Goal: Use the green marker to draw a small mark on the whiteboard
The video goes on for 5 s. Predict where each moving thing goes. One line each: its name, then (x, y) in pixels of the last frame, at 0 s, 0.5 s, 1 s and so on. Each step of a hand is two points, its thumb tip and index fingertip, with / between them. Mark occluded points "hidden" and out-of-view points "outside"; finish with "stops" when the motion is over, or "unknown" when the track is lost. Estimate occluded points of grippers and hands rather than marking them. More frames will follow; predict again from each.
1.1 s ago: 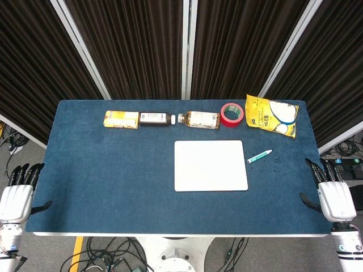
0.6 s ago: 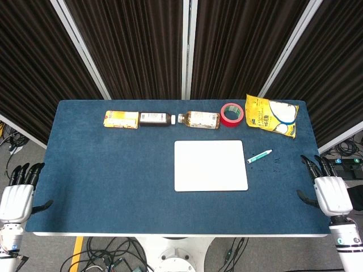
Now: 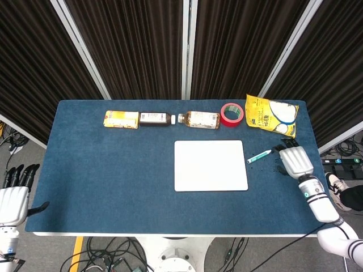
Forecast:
green marker: (260, 156) (260, 156) (260, 157) (260, 157) (258, 155) (243, 150) (219, 149) (207, 152) (200, 157) (199, 159) (203, 158)
right robot hand: (277, 167)/(273, 148) (260, 164)/(253, 149) (254, 163)/(248, 150) (252, 164)/(247, 151) (249, 161)/(246, 149) (237, 154)/(236, 145) (217, 150)/(218, 142) (205, 153)/(205, 145) (198, 158)/(198, 150) (198, 159)/(198, 151) (201, 158)/(201, 151)

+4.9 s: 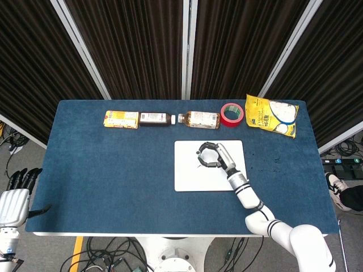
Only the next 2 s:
green marker: (200, 158) (212, 159) (243, 158) (267, 163) (268, 164)
right robot hand: (199, 158)/(199, 151) (210, 159)/(211, 151) (235, 162)/(235, 153) (260, 167)/(257, 155) (275, 176)/(266, 148)

